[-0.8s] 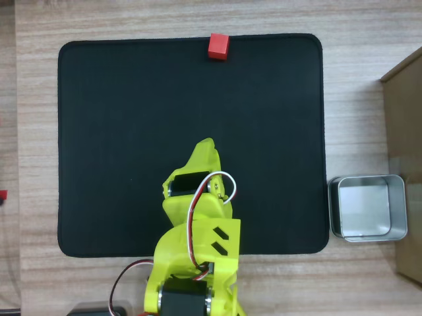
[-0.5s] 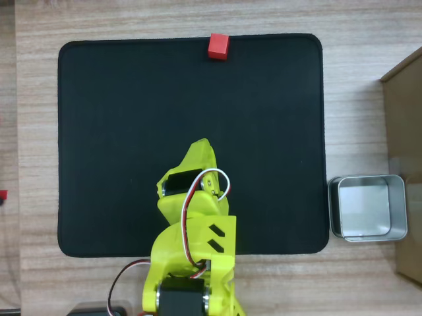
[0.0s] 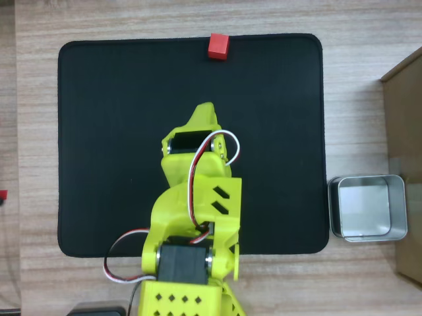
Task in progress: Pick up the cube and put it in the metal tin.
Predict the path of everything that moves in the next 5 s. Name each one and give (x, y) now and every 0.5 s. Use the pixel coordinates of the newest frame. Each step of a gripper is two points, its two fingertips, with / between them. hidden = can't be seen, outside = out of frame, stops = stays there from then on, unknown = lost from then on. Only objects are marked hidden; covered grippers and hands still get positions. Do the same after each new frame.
red cube: (219, 47) (219, 47) hidden hidden hidden hidden hidden (364, 137) (380, 186) (359, 194) hidden
gripper: (210, 107)/(210, 107) (226, 63)/(226, 63) (230, 39)/(233, 24) (217, 53)/(221, 30) (218, 55)/(222, 35) (224, 38)/(226, 26) (291, 58)/(297, 46) (356, 150)/(364, 140) (371, 201)/(377, 192) (365, 203)/(378, 184) (366, 138)/(366, 138)

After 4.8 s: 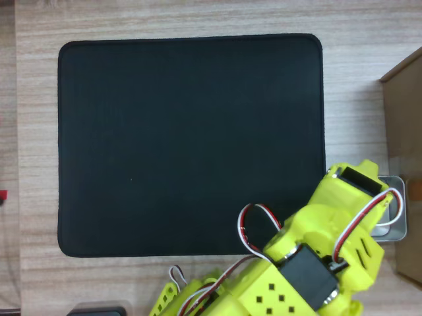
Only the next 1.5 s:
gripper: (369, 174)/(371, 171) (310, 82)/(310, 82) (230, 76)/(230, 76) (215, 108)/(215, 108)

